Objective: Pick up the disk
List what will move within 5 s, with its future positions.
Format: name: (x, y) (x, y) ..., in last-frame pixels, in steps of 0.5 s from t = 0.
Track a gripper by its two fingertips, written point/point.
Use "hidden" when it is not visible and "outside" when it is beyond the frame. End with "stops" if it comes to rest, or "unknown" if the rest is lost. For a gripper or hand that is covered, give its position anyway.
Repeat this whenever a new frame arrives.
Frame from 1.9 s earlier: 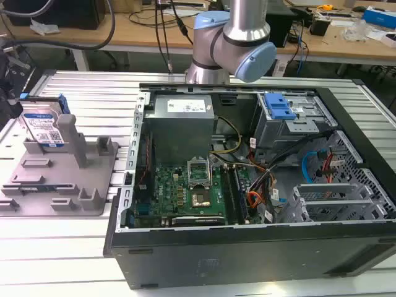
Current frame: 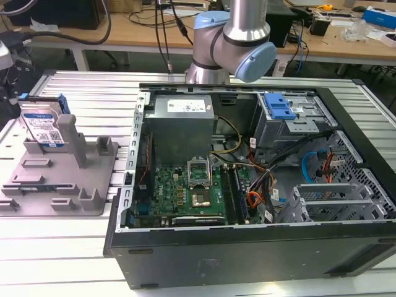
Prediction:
black two-finger gripper: (17, 117)/(0, 127) (20, 117)/(0, 127) (27, 114)/(0, 120) (29, 112)/(0, 117) (28, 111)/(0, 118) (27, 110)/(0, 119) (26, 110)/(0, 120) (25, 110)/(0, 122) (24, 110)/(1, 124) (22, 110)/(3, 126) (21, 110)/(4, 128)

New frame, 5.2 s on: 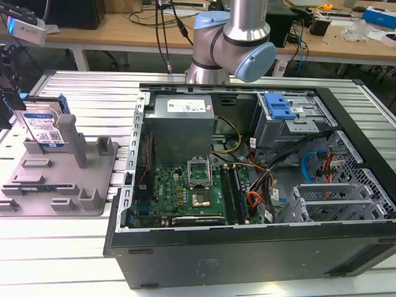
black two-finger gripper: (20, 110)/(5, 128) (20, 110)/(5, 128) (24, 103)/(10, 120) (30, 93)/(18, 108) (33, 86)/(22, 100) (32, 79)/(20, 93) (27, 80)/(15, 95) (25, 85)/(14, 100) (26, 88)/(15, 103) (27, 91)/(16, 105) (28, 93)/(17, 107)

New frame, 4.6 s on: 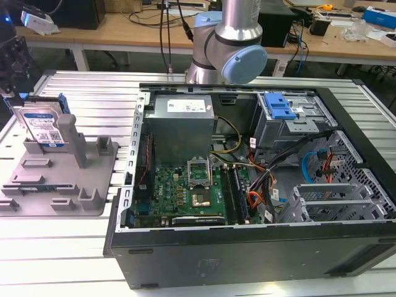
black two-finger gripper: (27, 92)/(17, 106) (28, 93)/(17, 108) (29, 96)/(18, 110) (29, 98)/(19, 112) (30, 100)/(20, 114) (30, 102)/(21, 116) (31, 103)/(21, 117) stops

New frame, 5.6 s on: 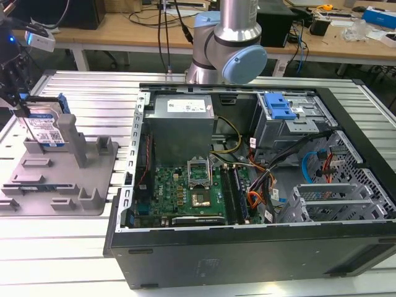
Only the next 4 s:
hard disk in blue caddy: (45, 124) (43, 119) (40, 114) (38, 110) (36, 105) (31, 93) (25, 79) (19, 66) (14, 52)
black two-finger gripper: (27, 111)/(23, 117) (24, 105)/(20, 111) (21, 100)/(17, 106) (18, 94)/(14, 101) (15, 89)/(11, 95) (12, 75)/(8, 81) (8, 59)/(5, 65) (4, 43)/(3, 49) (0, 27)/(0, 33)

